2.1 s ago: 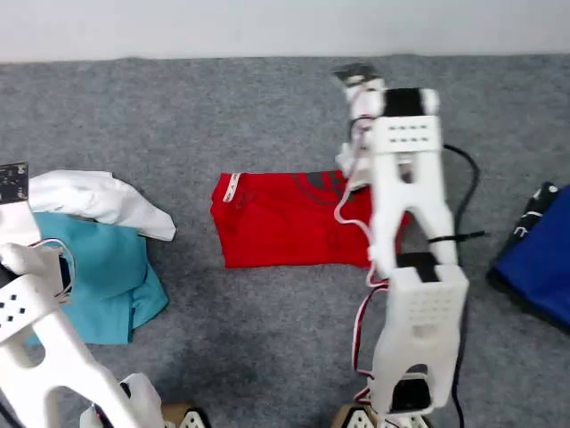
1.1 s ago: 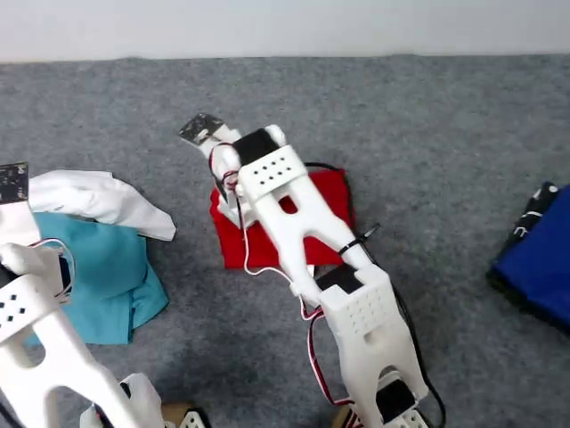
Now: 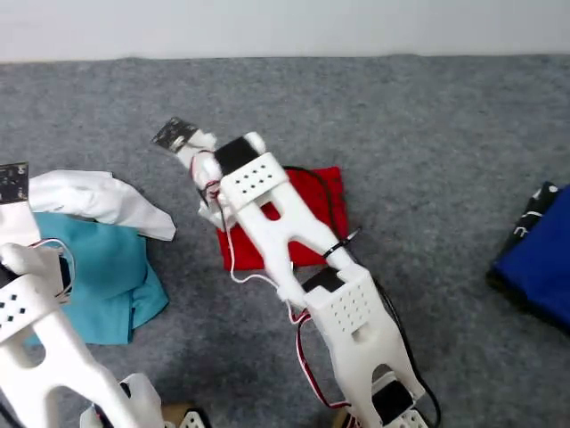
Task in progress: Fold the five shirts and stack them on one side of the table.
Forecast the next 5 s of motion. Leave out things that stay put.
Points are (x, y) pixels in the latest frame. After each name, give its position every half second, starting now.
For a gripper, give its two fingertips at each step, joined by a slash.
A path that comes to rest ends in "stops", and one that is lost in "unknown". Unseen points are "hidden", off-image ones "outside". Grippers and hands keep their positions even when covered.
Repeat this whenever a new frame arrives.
red shirt: (279, 218) (279, 222) (280, 224) (280, 224) (280, 224) (281, 224) (288, 216) (304, 194) (311, 185) stops
left gripper: (61, 272)/(53, 272) (63, 274)/(56, 274) (74, 271)/(67, 271) (93, 267)/(85, 267) (98, 269)/(91, 269) (98, 269)/(91, 269) (98, 270)/(91, 270) (99, 271)/(92, 271) (100, 272)/(93, 272) (100, 272)/(93, 272) (102, 277)/(95, 277)
right gripper: (221, 223)/(233, 210) (233, 212)/(248, 198) (263, 200)/(280, 186) (303, 199)/(324, 188) (313, 214)/(335, 204) (315, 222)/(336, 212) (323, 215)/(343, 205) (340, 186)/(357, 173) (348, 162)/(367, 151) (349, 142)/(373, 136) (346, 145)/(372, 146)

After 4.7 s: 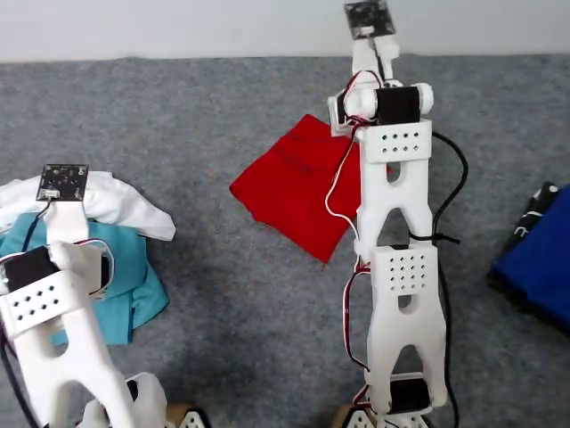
red shirt: (310, 186) (310, 186) (310, 186) (310, 186) (310, 183) (313, 181) (368, 165) (440, 166) (485, 196) (531, 225) (550, 240)
left gripper: (100, 272)/(93, 272) (104, 280)/(97, 280) stops
right gripper: (349, 134)/(376, 130) (343, 153)/(369, 157) (314, 171)/(346, 177) (301, 182)/(337, 187) (319, 177)/(327, 180) (323, 175)/(331, 177) (377, 148)/(385, 151) (431, 137)/(439, 140) outside outside outside

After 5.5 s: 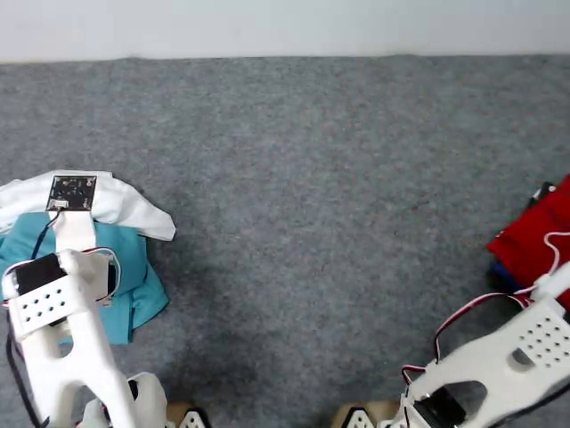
right gripper: outside outside outside outside outside outside outside outside (534, 240)/(542, 245) (547, 221)/(555, 227) (533, 245)/(541, 251)

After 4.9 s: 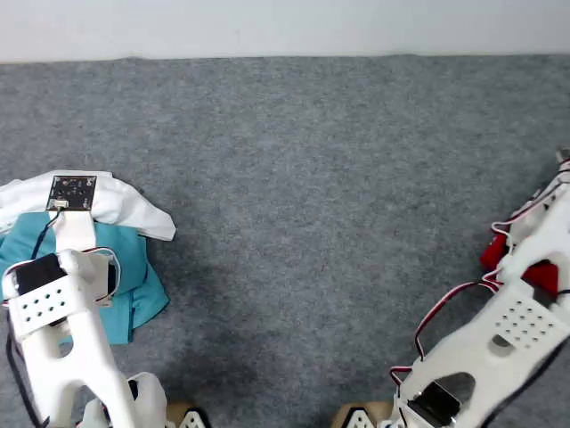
teal shirt: (82, 276) (82, 276) (82, 276) (82, 276) (83, 275) (141, 239) (253, 189) (290, 194) (268, 207) (260, 212) (258, 213)
left gripper: (105, 283)/(98, 283) (106, 283)/(99, 283) (92, 263)/(84, 263) (121, 280)/(82, 266) (136, 276)/(103, 263) (187, 216)/(180, 213) (269, 139)/(262, 135) (270, 149)/(263, 145) (201, 186)/(194, 183) (159, 200)/(152, 197) (150, 203)/(142, 200)
right gripper: (527, 250)/(535, 255) (556, 229)/(563, 234) (549, 250)/(556, 254) (525, 287)/(533, 291) (527, 291)/(534, 293) (525, 299)/(532, 300) (522, 306)/(529, 308) (492, 298)/(501, 298) (417, 275)/(430, 268) (335, 255)/(352, 241) (253, 260)/(268, 238)

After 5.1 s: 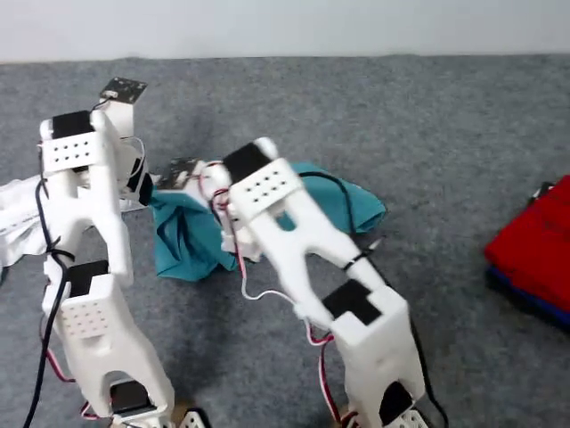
teal shirt: (258, 213) (258, 213) (257, 213) (260, 203) (292, 198) (322, 201) (323, 202) (323, 203) (325, 202) (328, 194) (333, 186)
left gripper: (148, 203)/(140, 201) (131, 207)/(109, 202) (130, 207)/(107, 201) (120, 180)/(92, 177) (198, 169)/(169, 164) (273, 231)/(249, 214) (283, 258)/(263, 239) (294, 286)/(277, 263) (306, 298)/(294, 280) (305, 252)/(300, 247) (283, 187)/(276, 182)
right gripper: (237, 261)/(251, 237) (224, 261)/(236, 241) (231, 207)/(236, 201) (281, 153)/(288, 147) (402, 114)/(407, 107) (450, 130)/(456, 123) (449, 134)/(455, 127) (448, 138)/(455, 131) (448, 140)/(454, 133) (453, 140)/(459, 133) (472, 140)/(478, 132)

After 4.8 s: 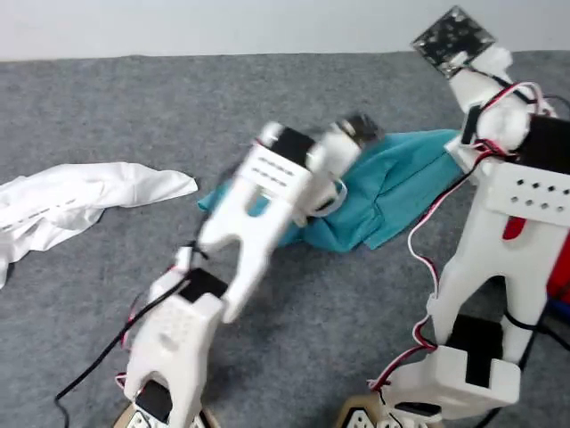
teal shirt: (331, 189) (337, 181) (325, 190) (303, 258) (313, 251) (347, 230) (350, 218) (346, 212) (344, 212) (335, 228) (330, 243)
left gripper: (298, 220)/(292, 215) (260, 138)/(253, 134) (190, 82)/(181, 74) (89, 132)/(82, 113) (106, 130)/(103, 108) (211, 119)/(205, 109) (247, 102)/(240, 97) (260, 93)/(253, 88) (271, 97)/(264, 93) (273, 146)/(265, 142) (263, 204)/(256, 198)
right gripper: (460, 140)/(467, 133) (490, 139)/(496, 132) (507, 165)/(516, 157) (551, 222)/(560, 212) (561, 232)/(568, 221) (542, 175)/(549, 166) (516, 152)/(522, 144) (496, 151)/(503, 144) (488, 167)/(495, 159) (460, 203)/(466, 196) (438, 252)/(444, 245)

